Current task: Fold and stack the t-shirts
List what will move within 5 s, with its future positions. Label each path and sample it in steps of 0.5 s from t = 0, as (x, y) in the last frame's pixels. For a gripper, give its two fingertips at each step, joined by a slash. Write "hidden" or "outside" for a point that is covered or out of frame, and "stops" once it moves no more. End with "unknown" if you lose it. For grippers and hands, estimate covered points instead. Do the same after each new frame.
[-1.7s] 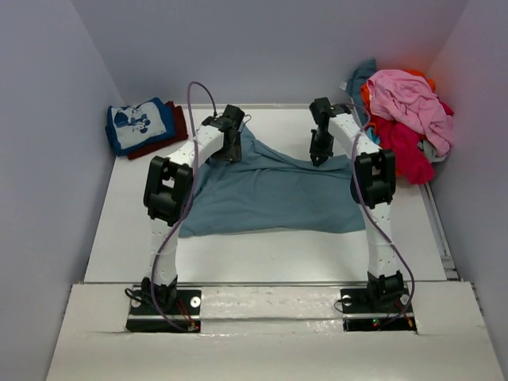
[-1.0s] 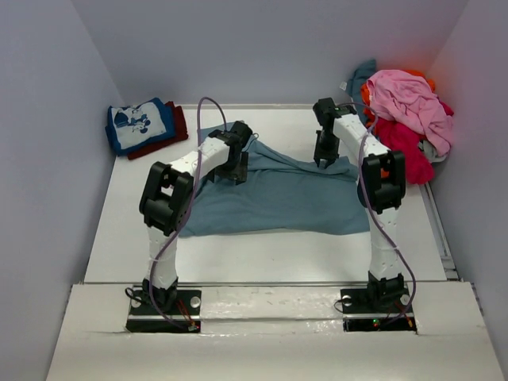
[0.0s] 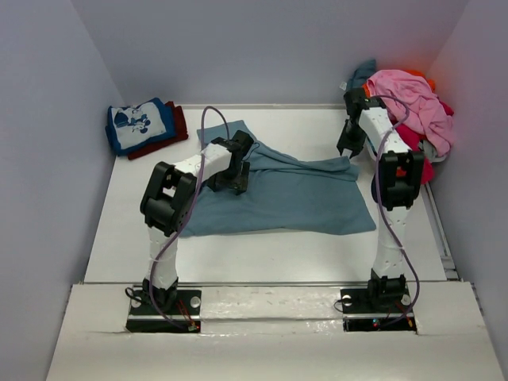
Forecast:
robot's right gripper: (344, 154)/(352, 157) (351, 162)/(361, 165) (351, 169)/(364, 174) (355, 170)/(358, 171) (351, 169)/(361, 173) (349, 170)/(362, 174) (346, 171)/(359, 175) (350, 161)/(361, 165) (355, 161)/(363, 163) (348, 160)/(362, 165) (345, 164)/(356, 168)

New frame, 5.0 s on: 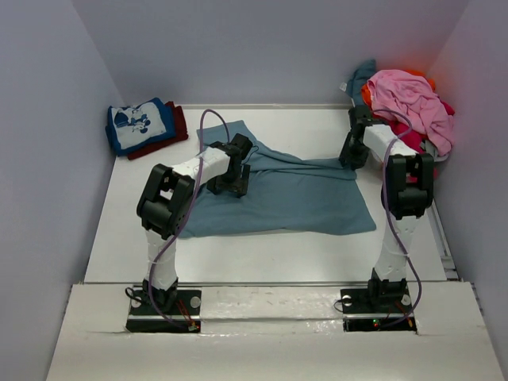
robot's left gripper: (217, 193)/(238, 196) (216, 193)/(238, 196) (218, 193)/(240, 197) (224, 188)/(246, 193) (217, 145)/(238, 144) (206, 142)/(226, 140) (189, 140)/(208, 136) (188, 145)/(207, 141) (193, 147)/(213, 144) (188, 134)/(210, 130) (203, 182)/(225, 182)
robot's right gripper: (346, 165)/(355, 168) (351, 168)/(351, 168) (356, 130)/(356, 130) (345, 142)/(345, 142) (342, 149)/(342, 149) (343, 155)/(343, 155) (344, 156)/(344, 156) (339, 144)/(339, 144) (332, 142)/(341, 145) (331, 134)/(348, 137) (330, 184)/(335, 185)

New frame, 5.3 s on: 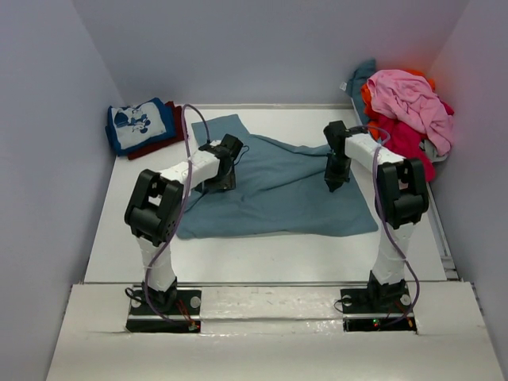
blue-grey t-shirt: (270, 184) (271, 187) (272, 196) (273, 204) stops
robot's left gripper: (201, 191)/(223, 190) (204, 201)/(226, 199) (207, 215)/(230, 215) (204, 224)/(227, 224) (210, 195)/(234, 194) (213, 189)/(237, 188) (210, 185)/(232, 185) (209, 182)/(230, 181) (203, 177)/(224, 174) (202, 178)/(223, 174) (196, 176)/(218, 172)
robot's right gripper: (332, 190)/(332, 190) (328, 200)/(328, 200) (328, 221)/(328, 221) (339, 233)/(339, 233) (331, 198)/(331, 199) (328, 211)/(329, 211) (328, 212)/(329, 212) (327, 212)/(328, 212) (329, 216)/(330, 216) (335, 234)/(336, 234) (331, 199)/(337, 200)

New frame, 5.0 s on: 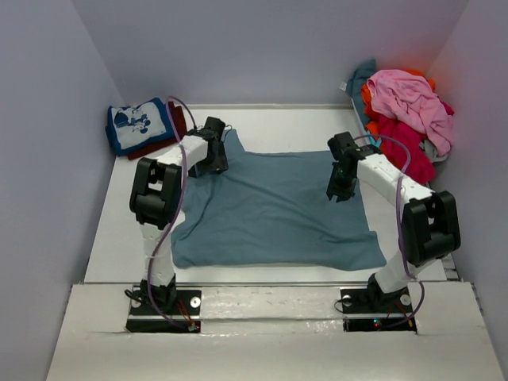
robot's left gripper: (196, 176)/(218, 172) (190, 130)/(213, 126) (194, 143)/(215, 141) (186, 140)/(207, 137) (188, 146)/(209, 143) (192, 147)/(214, 143) (193, 146)/(214, 142) (185, 133)/(208, 129) (201, 135)/(223, 131) (202, 146)/(223, 142) (201, 149)/(219, 145)
robot's right gripper: (331, 198)/(337, 200) (326, 161)/(336, 163) (343, 139)/(353, 142) (336, 146)/(354, 152) (332, 150)/(350, 156) (328, 155)/(345, 161) (327, 155)/(344, 161) stops

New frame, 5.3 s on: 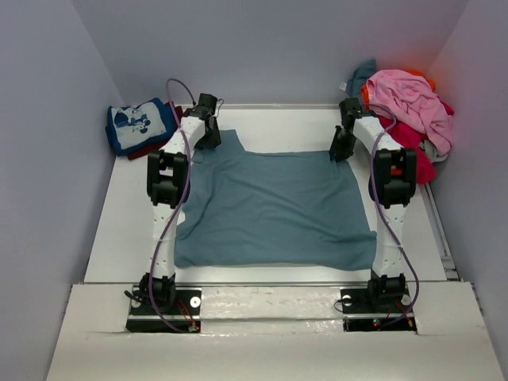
blue-grey t-shirt: (274, 206) (274, 206) (275, 198) (275, 187) (275, 187) (277, 195) (279, 207) (279, 209) stops
robot's left gripper: (204, 149)/(215, 147) (209, 148)/(209, 148) (208, 127)/(208, 127) (210, 115)/(210, 115) (208, 114)/(208, 114) (217, 149)/(217, 149) (218, 166)/(218, 166) (219, 186)/(219, 186) (220, 195)/(220, 195) (213, 193)/(213, 193) (207, 191)/(207, 191)
robot's right gripper: (331, 159)/(336, 160) (333, 160)/(333, 160) (333, 137)/(333, 137) (336, 128)/(336, 128) (343, 140)/(343, 140) (345, 152)/(345, 152) (343, 179)/(343, 179) (343, 190)/(343, 190) (343, 196)/(343, 196) (345, 192)/(345, 192) (346, 190)/(346, 190)

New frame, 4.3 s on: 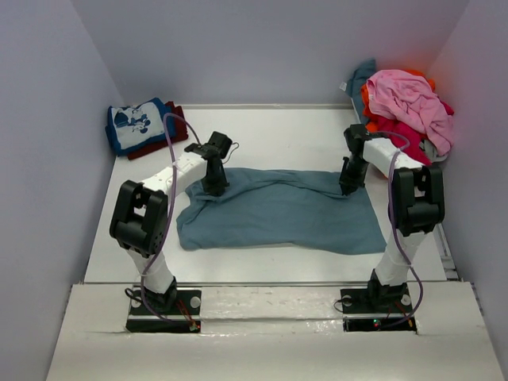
robot's left gripper: (218, 195)/(218, 195) (207, 192)/(207, 192) (207, 192)/(207, 192) (206, 194)/(206, 194) (196, 195)/(214, 189) (200, 174)/(218, 169) (208, 172)/(224, 169) (209, 177)/(226, 174) (208, 188)/(225, 185) (206, 188)/(224, 185) (199, 202)/(217, 199)
robot's right gripper: (345, 195)/(345, 195) (346, 190)/(346, 190) (351, 190)/(351, 190) (354, 194)/(354, 194) (351, 195)/(359, 198) (349, 179)/(358, 182) (349, 178)/(356, 181) (348, 183)/(353, 184) (349, 192)/(351, 193) (354, 202)/(356, 203) (356, 216)/(358, 216)

